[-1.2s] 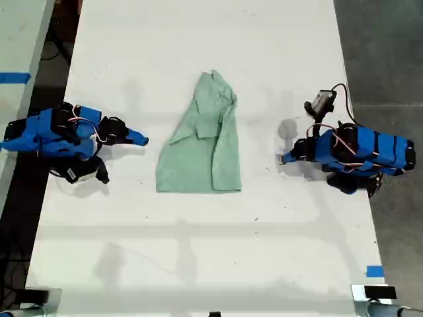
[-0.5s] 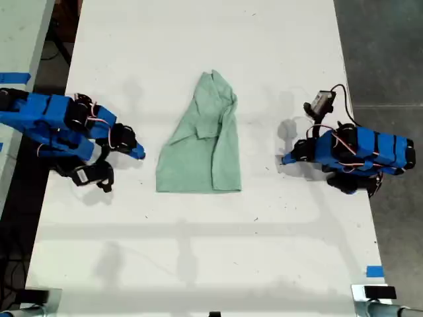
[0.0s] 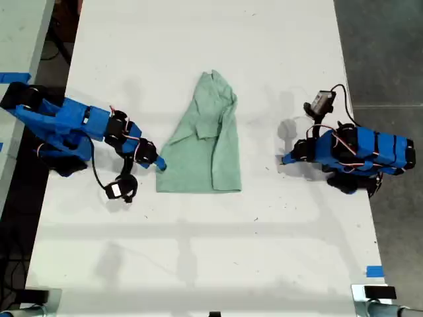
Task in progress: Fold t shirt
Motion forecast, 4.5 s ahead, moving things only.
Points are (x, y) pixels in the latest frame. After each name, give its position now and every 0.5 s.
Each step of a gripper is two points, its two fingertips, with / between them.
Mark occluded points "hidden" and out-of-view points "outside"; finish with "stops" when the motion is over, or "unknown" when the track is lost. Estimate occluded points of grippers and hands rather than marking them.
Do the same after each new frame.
green t-shirt: (204, 141) (206, 142) (208, 143) (214, 143) stops
robot's left gripper: (153, 167)/(162, 169) (162, 174)/(163, 174) (177, 171)/(178, 171) (210, 174)/(211, 174) (223, 175)/(232, 179) (213, 142)/(214, 143) (152, 118)/(153, 118) (147, 142)/(147, 142) stops

